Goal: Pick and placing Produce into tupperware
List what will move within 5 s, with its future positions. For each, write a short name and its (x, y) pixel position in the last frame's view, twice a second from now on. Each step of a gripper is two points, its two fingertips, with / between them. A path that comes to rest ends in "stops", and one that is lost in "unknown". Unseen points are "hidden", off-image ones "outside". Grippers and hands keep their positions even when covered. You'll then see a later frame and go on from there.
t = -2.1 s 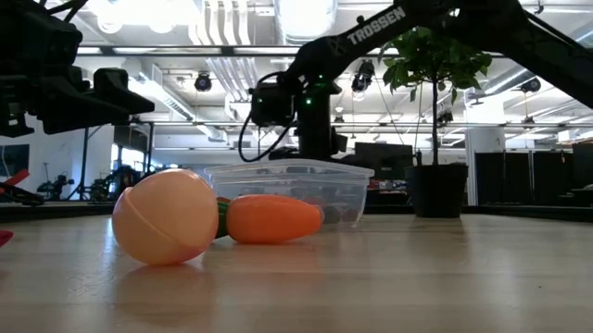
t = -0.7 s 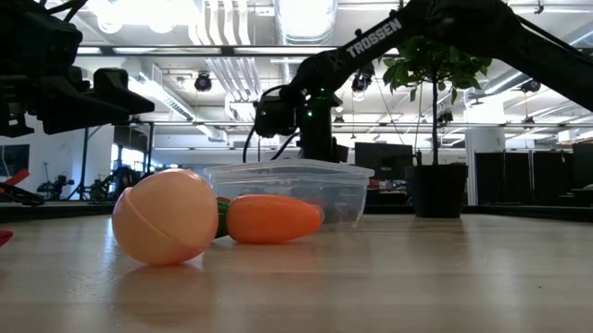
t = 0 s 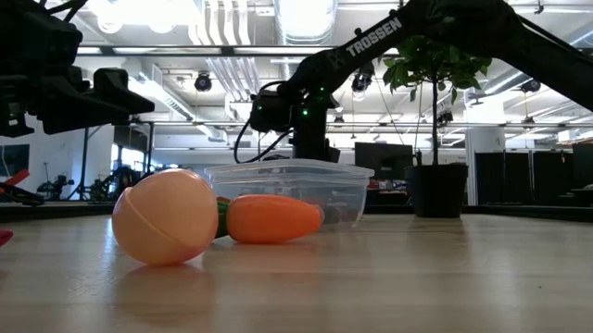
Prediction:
red toy strawberry: hidden hidden hidden hidden hidden (270, 135) (292, 139) (313, 208) stops
robot's right gripper: (299, 211)/(310, 215) (297, 209)/(305, 212) (285, 207)/(304, 214) (286, 209)/(298, 214) (282, 192)/(293, 197) (270, 128)/(286, 131) (279, 133)/(304, 136) (301, 95)/(320, 107) (343, 121)/(354, 130) (347, 157)/(344, 162) (352, 197)/(346, 196)

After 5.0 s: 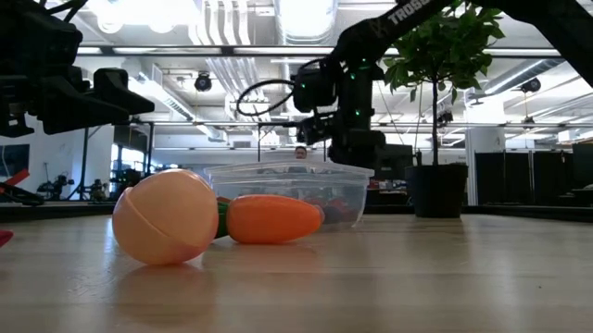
red toy cherries with stem: (337, 206) (337, 206) (337, 206) (335, 206) (329, 190) (322, 174) (306, 123) (336, 207) stops
robot's left gripper: (153, 113)/(129, 121) (153, 113)/(129, 121) (153, 113)/(129, 121) (153, 113)/(129, 121) (153, 113)/(129, 121) (153, 113)/(129, 121) (153, 113)/(129, 121) (153, 113)/(129, 121) (153, 113)/(129, 121) (161, 102)/(149, 125) (159, 86)/(141, 89)
robot's right gripper: (352, 197)/(346, 196) (339, 199)/(332, 199) (334, 209)/(328, 207) (335, 215)/(332, 213) (333, 213)/(332, 212) (318, 180)/(320, 179) (285, 99)/(288, 105) (264, 42)/(279, 73) (300, 86)/(324, 109) (307, 98)/(328, 117) (307, 116)/(321, 138)

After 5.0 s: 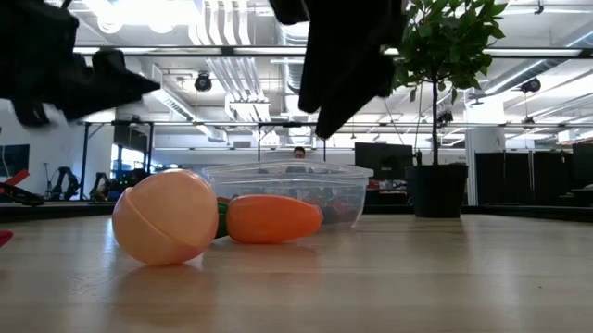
orange toy carrot: (266, 219) (254, 220) (243, 220) (232, 220) stops
red toy strawberry: (313, 208) (311, 208) (309, 208) (308, 207) (304, 207) (302, 207) stops
robot's left gripper: (159, 86)/(141, 89) (155, 57)/(136, 14) (155, 57)/(136, 14) (155, 57)/(136, 15) (155, 57)/(136, 15) (157, 66)/(139, 25) (156, 78)/(138, 36) (146, 104)/(127, 64) (146, 106)/(128, 66) (146, 109)/(126, 72) (145, 121)/(125, 86)
robot's right gripper: (307, 116)/(321, 138) (285, 174)/(300, 185) (243, 204)/(264, 214) (219, 201)/(245, 208) (219, 211)/(246, 217) (253, 162)/(282, 166) (199, 127)/(246, 150) (203, 133)/(237, 144) (211, 127)/(225, 134) (201, 152)/(204, 154) (202, 159)/(205, 161)

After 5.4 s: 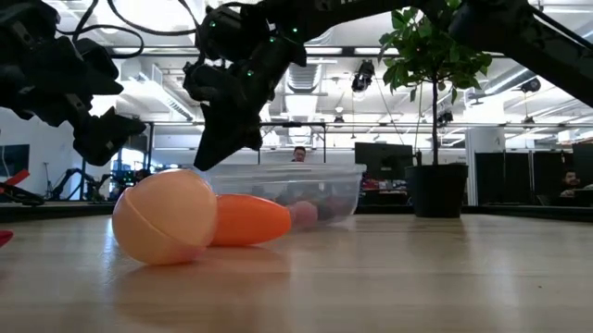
orange toy carrot: (234, 220) (234, 220) (234, 220) (234, 220) (234, 220) (234, 220) (234, 220) (237, 219) (239, 218) (238, 180) (235, 131)
clear plastic container: (284, 196) (286, 197) (289, 197) (316, 196) stops
red toy strawberry: (296, 207) (300, 207) (304, 207) (335, 207) stops
robot's right gripper: (199, 167)/(202, 169) (196, 160)/(199, 162) (207, 178)/(211, 179) (245, 186)/(248, 186) (244, 161)/(247, 163) (225, 76)/(229, 92) (193, 159)/(223, 170) (188, 195)/(224, 196) (223, 226)/(252, 217) (239, 235)/(259, 227) (227, 148)/(247, 150)

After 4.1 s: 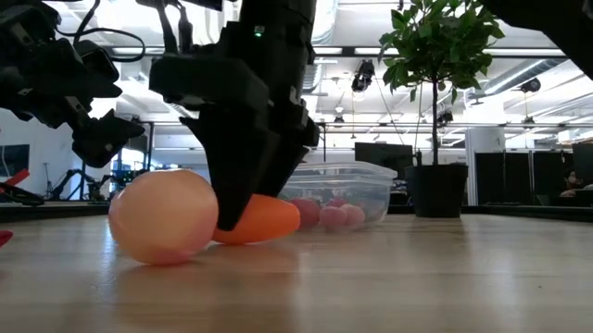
toy peach: (163, 216) (164, 216) (165, 216) (165, 216) (165, 216) (165, 216) (165, 216) (165, 216) (166, 215) (243, 117) (292, 131)
orange toy carrot: (240, 218) (237, 170) (245, 138) (293, 170) (332, 195) stops
robot's left gripper: (144, 125)/(124, 90) (144, 125)/(124, 90) (144, 124)/(125, 89) (143, 123)/(123, 87) (141, 123)/(121, 87) (141, 126)/(120, 91) (140, 135)/(120, 101) (140, 134)/(120, 100) (140, 134)/(120, 100) (140, 133)/(120, 99) (143, 125)/(122, 89)
robot's right gripper: (230, 229)/(257, 220) (239, 233)/(257, 226) (249, 117)/(268, 119) (325, 155)/(340, 150) (280, 89)/(299, 101) (204, 140)/(231, 148) (134, 195)/(181, 188) (123, 242)/(172, 219) (136, 241)/(173, 225) (172, 129)/(204, 130) (322, 170)/(338, 161)

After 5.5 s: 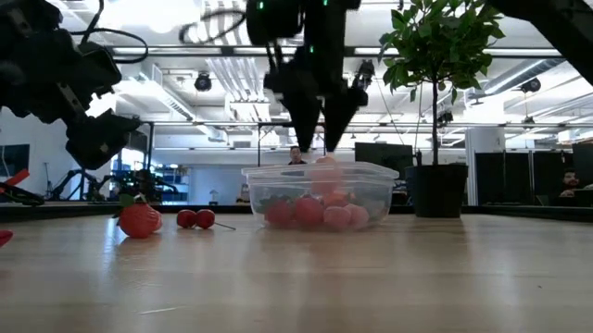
toy peach: (326, 176) (291, 188) stops
robot's left gripper: (140, 115)/(120, 73) (145, 124)/(116, 95) (151, 159)/(112, 154) (172, 141)/(140, 129) (174, 137)/(144, 124) (188, 138)/(172, 126) (196, 146)/(189, 133) (189, 159)/(165, 151) (176, 195)/(139, 200) (181, 210)/(143, 218) (169, 210)/(151, 215)
robot's right gripper: (307, 157)/(331, 156) (314, 93)/(335, 98) (369, 65)/(386, 68) outside outside/(191, 10) outside/(365, 23) (440, 9)/(424, 60) (470, 39)/(461, 79) (490, 0)/(473, 44) (482, 5)/(473, 42) (481, 7)/(472, 43)

